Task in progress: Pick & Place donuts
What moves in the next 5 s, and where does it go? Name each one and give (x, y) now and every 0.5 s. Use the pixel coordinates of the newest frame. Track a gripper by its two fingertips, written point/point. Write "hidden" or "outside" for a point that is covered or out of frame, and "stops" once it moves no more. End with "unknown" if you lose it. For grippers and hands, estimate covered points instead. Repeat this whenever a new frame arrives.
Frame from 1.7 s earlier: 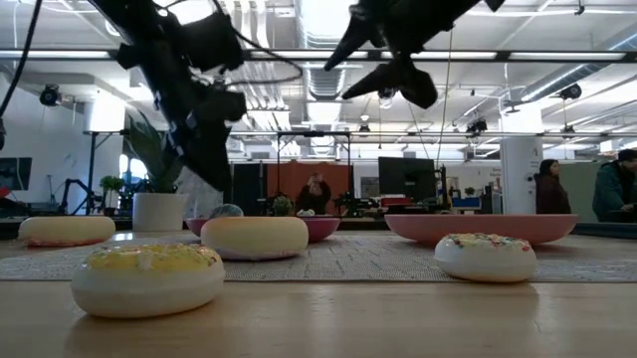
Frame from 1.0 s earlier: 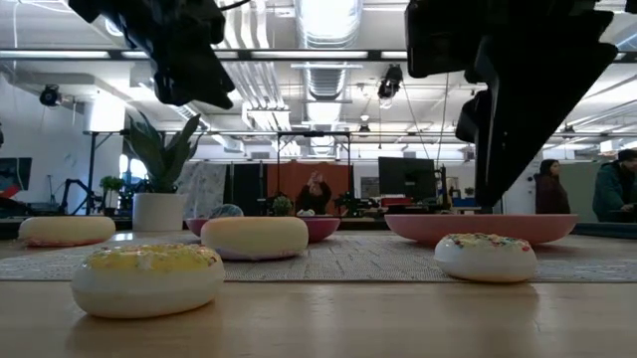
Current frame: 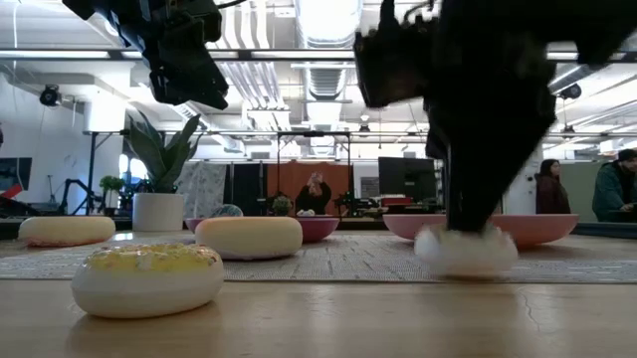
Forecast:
small white donut with sprinkles: (465, 252) (352, 206) hidden hidden hidden hidden hidden hidden hidden hidden hidden
small yellow-iced donut: (147, 280) (147, 280) (147, 280) (147, 280) (147, 280) (147, 280) (147, 280) (147, 280) (126, 277) (232, 143) (281, 142)
robot's left gripper: (223, 100)/(224, 87) (209, 96)/(211, 85) (196, 100)/(199, 90) (183, 116)/(185, 106) (157, 127)/(149, 116) (165, 123)/(157, 107) (152, 170)/(127, 155) (163, 223)/(140, 217) (156, 276)/(141, 276) (235, 108)/(235, 108) (296, 193)/(296, 193)
robot's right gripper: (456, 240)/(456, 240) (321, 165)/(322, 165) (301, 208)/(307, 209) (299, 160)/(309, 161) (333, 137)/(343, 143) (428, 131)/(435, 139) (466, 118)/(468, 128) (470, 113)/(472, 123) (468, 115)/(471, 124) (450, 97)/(455, 106) (447, 98)/(456, 108)

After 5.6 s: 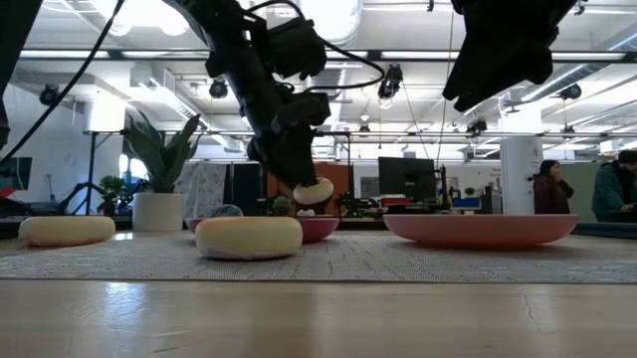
small yellow-iced donut: (314, 191) (313, 186) (317, 187) (318, 206) (259, 215) hidden hidden hidden hidden hidden (277, 40)
robot's left gripper: (303, 191)/(310, 187) (304, 187)/(309, 184) (309, 186)/(314, 182) (302, 185)/(307, 181) (278, 184)/(281, 183) (254, 209)/(255, 208) (257, 205)/(248, 209) (263, 215)/(251, 220) (255, 228)/(253, 229) (263, 141)/(263, 141) (270, 22)/(270, 22)
robot's right gripper: (447, 99)/(457, 108) (390, 130)/(399, 140) (334, 167)/(335, 169) (321, 177)/(322, 179) (336, 166)/(342, 173) (347, 155)/(357, 167) (347, 155)/(359, 169) (348, 158)/(361, 172) (353, 164)/(367, 177) (344, 141)/(351, 153) (332, 35)/(329, 44)

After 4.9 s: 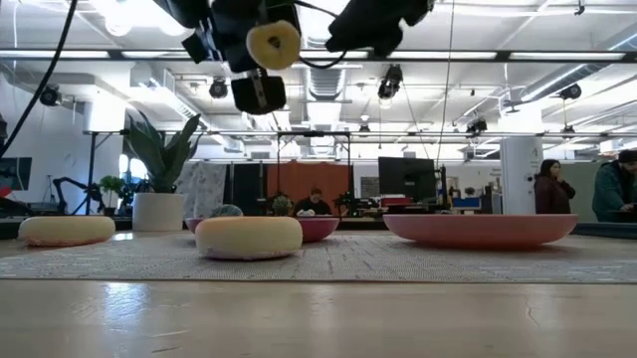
small yellow-iced donut: (274, 45) (288, 23) (296, 22) (300, 33) (306, 50) (309, 131) (301, 200) (306, 213) (304, 214) (311, 217) (317, 219)
robot's left gripper: (267, 32)/(267, 32) outside (292, 19)/(292, 19) (296, 18)/(296, 18) (300, 39)/(300, 39) (251, 107)/(255, 94) (225, 52)/(231, 38) (218, 58)/(223, 46) (218, 59)/(223, 47) (216, 60)/(222, 48) (213, 63)/(218, 52)
robot's right gripper: (330, 36)/(328, 49) (315, 15)/(314, 29) (323, 7)/(320, 23) (307, 14)/(304, 28) (309, 33)/(309, 34) (319, 117)/(320, 118) (292, 202)/(293, 202) (303, 206)/(304, 206) (294, 208)/(300, 212) (313, 216)/(326, 219) (305, 181)/(317, 182)

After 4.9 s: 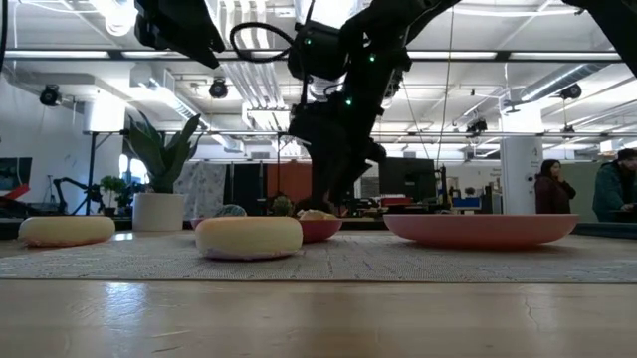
large lilac-iced donut: (249, 239) (249, 239) (249, 239) (246, 231) (243, 231) (291, 6) (310, 1) (318, 2) (324, 2) (329, 2) (336, 2)
robot's left gripper: (215, 61)/(220, 49) (159, 81)/(151, 73) (204, 145)/(180, 150) (240, 230)/(219, 241) (239, 234)/(238, 234) outside outside outside outside outside outside
robot's right gripper: (315, 199)/(329, 199) (310, 145)/(304, 143) (386, 127)/(382, 129) (447, 108)/(446, 115) (450, 113)/(450, 120) (439, 19)/(421, 28) outside outside outside outside outside

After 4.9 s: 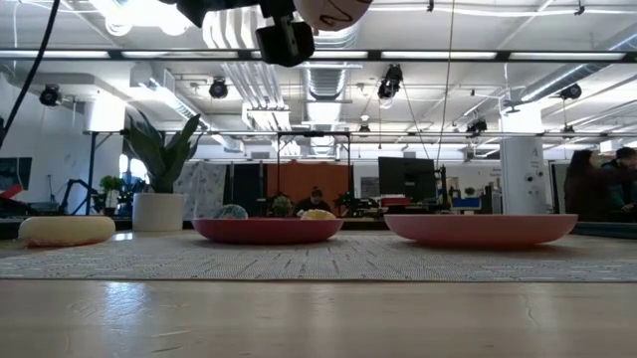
large lilac-iced donut: (332, 2) (439, 101) (450, 161) (461, 209) (471, 213) stops
large chocolate-iced donut: hidden hidden hidden hidden hidden hidden hidden hidden hidden (0, 137) (74, 91)
robot's left gripper: outside (318, 29)/(319, 2) outside (211, 0)/outside (169, 26)/(167, 1) outside outside outside outside outside outside
robot's right gripper: outside (445, 81)/(443, 81) (454, 179)/(454, 180) (460, 198)/(462, 200) (481, 206)/(492, 207) (439, 144)/(441, 145) (430, 137)/(429, 136) (424, 137)/(423, 136) (425, 134)/(425, 134) (405, 95)/(405, 100) outside

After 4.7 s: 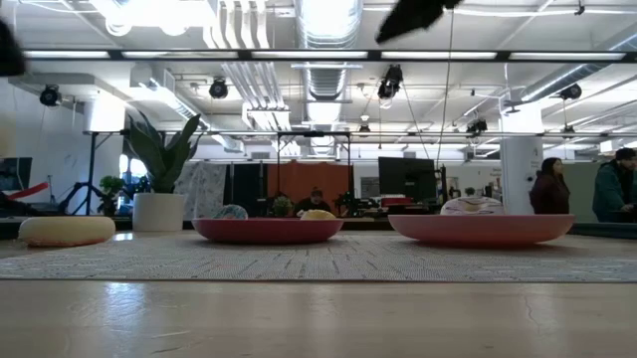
large chocolate-iced donut: (0, 137) (123, 61) (222, 0) (227, 0) (231, 0) (352, 79) (469, 153) (507, 195) (517, 212) (526, 221) (526, 221)
robot's left gripper: outside outside outside outside outside outside (204, 10)/outside (194, 34)/outside (186, 45)/(188, 12) (121, 105)/(126, 89) (75, 179)/(76, 187)
robot's right gripper: (383, 37)/(378, 46) outside outside outside outside (357, 58)/(356, 59) (469, 137)/(469, 138) (505, 176)/(510, 180) (529, 197)/(543, 203) (526, 182)/(537, 187) (492, 155)/(502, 161)

